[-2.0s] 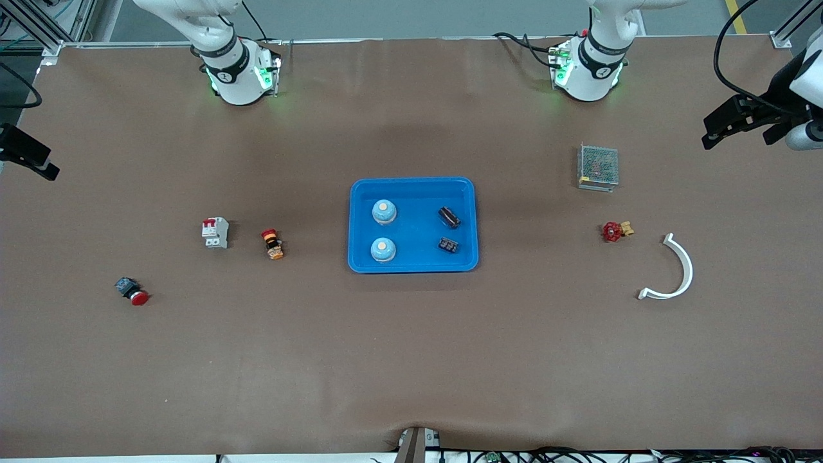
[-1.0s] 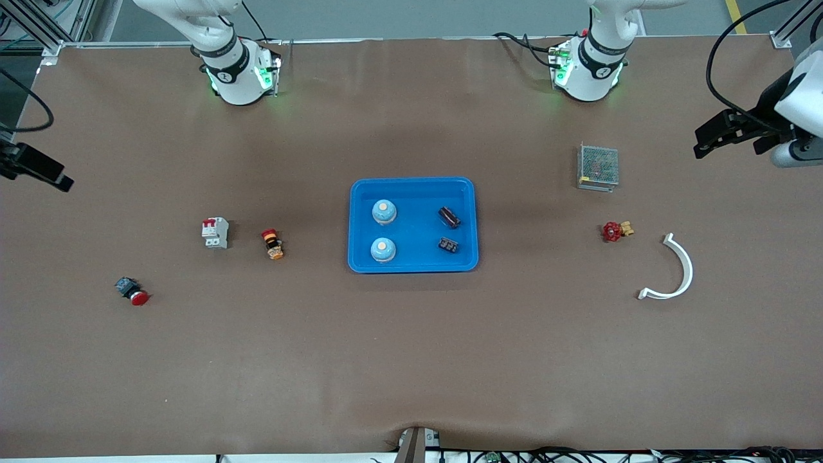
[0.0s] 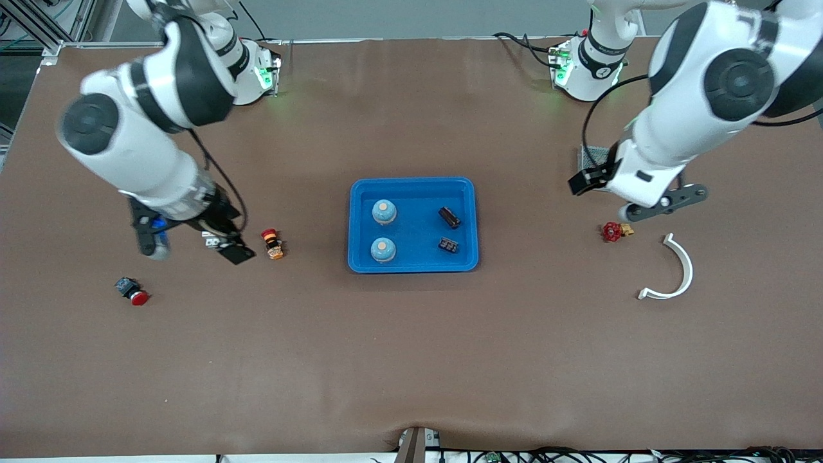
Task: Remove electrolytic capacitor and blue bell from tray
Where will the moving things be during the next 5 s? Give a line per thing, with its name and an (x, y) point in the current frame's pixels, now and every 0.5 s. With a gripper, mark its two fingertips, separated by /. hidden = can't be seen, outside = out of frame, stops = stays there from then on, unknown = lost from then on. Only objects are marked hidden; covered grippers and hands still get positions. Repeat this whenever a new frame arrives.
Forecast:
light blue bell: (383, 250) (383, 250) (383, 250) (383, 250) (383, 250) (383, 250) (389, 249) (395, 248) (401, 247) (377, 252) (320, 271)
dark brown cylindrical capacitor: (449, 216) (449, 216) (449, 216) hidden hidden hidden hidden hidden (552, 251) (602, 262) (637, 266)
robot's left gripper: (576, 192)/(619, 178) (497, 216)/(523, 195) (459, 224)/(476, 205) (442, 224)/(456, 208) (438, 222)/(451, 207) (442, 217)/(449, 209) (441, 221)/(448, 213) (481, 234)/(490, 226) (549, 255)/(559, 248) (592, 264)/(602, 258) (629, 266)/(639, 260)
robot's right gripper: (239, 218)/(252, 255) (313, 233)/(320, 269) (343, 239)/(349, 273) (377, 229)/(381, 262) (381, 227)/(386, 259) (381, 233)/(385, 263) (384, 244)/(387, 264) (389, 242)/(393, 262) (401, 234)/(406, 253) (388, 229)/(395, 251) (314, 258)/(330, 278)

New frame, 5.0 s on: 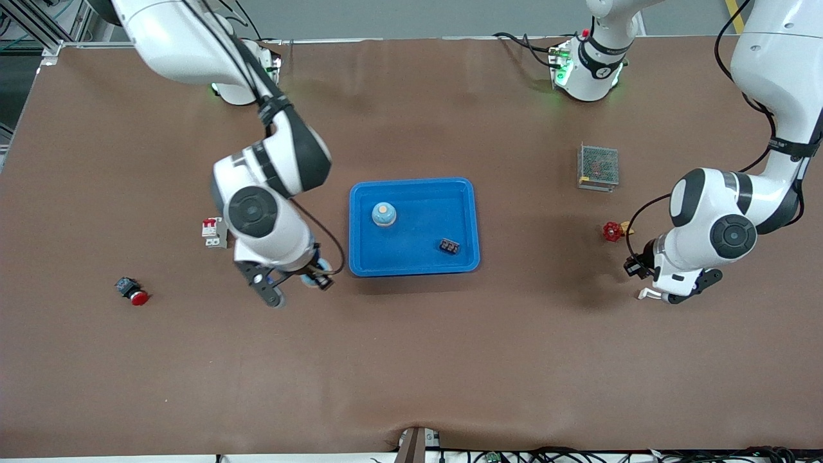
light blue bell: (315, 273) (240, 288) (208, 298) (234, 286) stops
robot's left gripper: (629, 265)/(640, 260) (632, 261)/(641, 256) (626, 266)/(645, 255) (618, 274)/(647, 256) (572, 273)/(595, 249) (517, 263)/(532, 238) (459, 245)/(470, 224) (443, 248)/(450, 230) (442, 252)/(448, 236) (442, 251)/(447, 241) (456, 254)/(460, 243)
robot's right gripper: (309, 260)/(325, 280) (228, 280)/(249, 295) (197, 292)/(219, 303) (224, 280)/(244, 289) (227, 275)/(246, 283) (213, 278)/(232, 286) (224, 281)/(242, 289) (219, 272)/(246, 285) (245, 254)/(267, 275) (315, 232)/(329, 260) (336, 211)/(346, 241)

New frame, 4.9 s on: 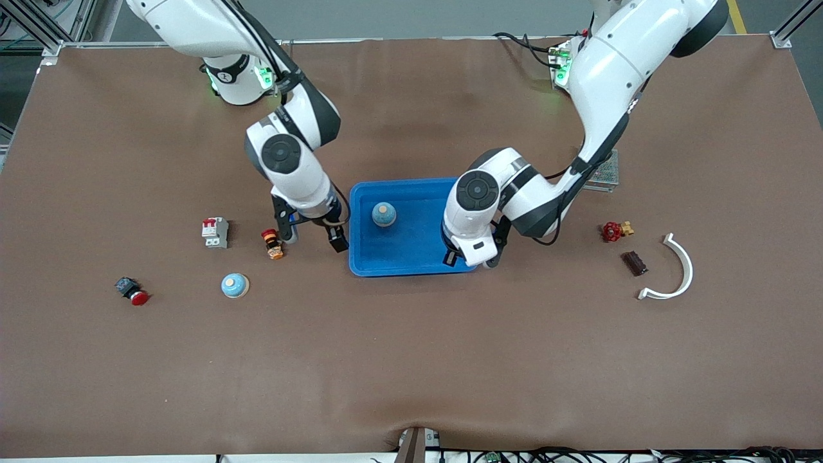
small black capacitor: hidden hidden hidden (598, 230) (611, 220) (607, 215) (604, 212) (602, 211) (601, 211) (601, 211) hidden
robot's left gripper: (450, 255)/(454, 244) (491, 247)/(495, 234) (546, 243)/(548, 230) (593, 228)/(597, 216) (606, 215)/(612, 204) (601, 212)/(608, 202) (598, 213)/(605, 204) (593, 218)/(608, 202) (595, 230)/(617, 206) (579, 244)/(603, 218) (564, 261)/(590, 235)
robot's right gripper: (335, 216)/(344, 246) (351, 202)/(356, 233) (364, 201)/(369, 231) (369, 200)/(375, 229) (374, 199)/(380, 228) (377, 203)/(382, 231) (379, 207)/(384, 234) (382, 214)/(385, 233) (383, 208)/(388, 235) (388, 218)/(393, 237) (384, 220)/(389, 240)

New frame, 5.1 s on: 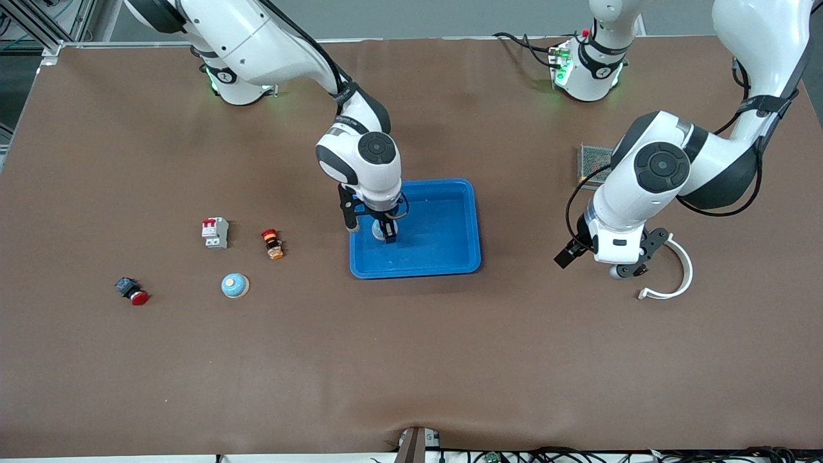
light blue bell: (385, 229) (344, 238) (263, 268) (211, 284) (178, 289) (158, 287) (154, 289) (158, 289) stops
robot's left gripper: (563, 261)/(590, 236) (578, 269)/(610, 246) (589, 274)/(627, 256) (618, 256)/(662, 245) (673, 203)/(724, 196) (682, 160)/(736, 152) (675, 159)/(727, 152) (677, 163)/(728, 156) (675, 158)/(726, 151) (683, 157)/(735, 148) (683, 156)/(734, 148)
robot's right gripper: (382, 218)/(388, 239) (337, 227)/(352, 247) (249, 266)/(272, 279) (191, 278)/(216, 289) (169, 286)/(193, 293) (149, 285)/(173, 290) (145, 287)/(168, 291) (154, 289)/(176, 293) (153, 290)/(176, 294) (146, 288)/(178, 293) (145, 287)/(176, 296)

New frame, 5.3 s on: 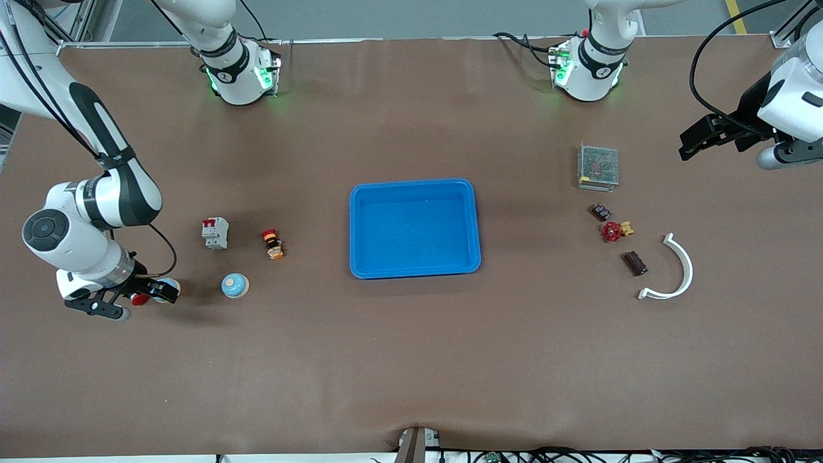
robot's right gripper: (141, 292)/(172, 300) (151, 301)/(157, 302) (129, 302)/(137, 305) (93, 299)/(130, 311) (60, 278)/(108, 286) (42, 253)/(96, 256) (21, 217)/(77, 222) (8, 199)/(64, 200) outside/(50, 173) (20, 166)/(75, 164) (39, 168)/(94, 167)

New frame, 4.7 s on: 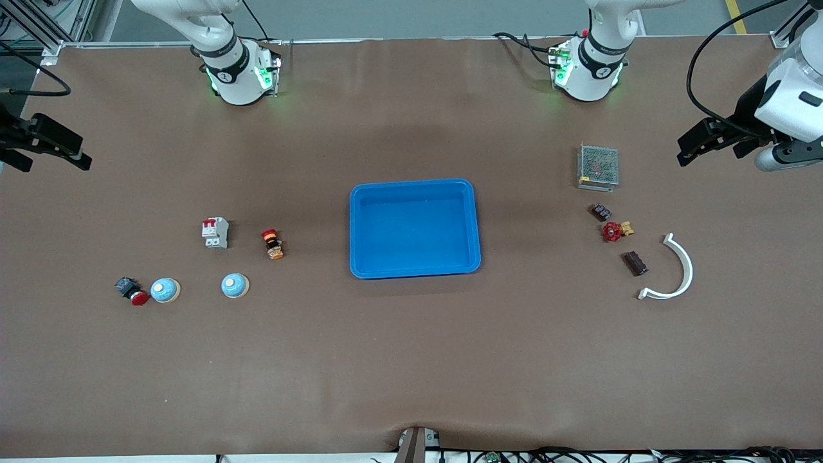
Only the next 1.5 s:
robot's left gripper: (682, 162)/(733, 155) (684, 159)/(736, 153) (685, 158)/(738, 153) (694, 157)/(750, 152)
robot's right gripper: (34, 167)/(88, 166) (40, 168)/(95, 167) (64, 174)/(115, 172) (62, 175)/(115, 174)

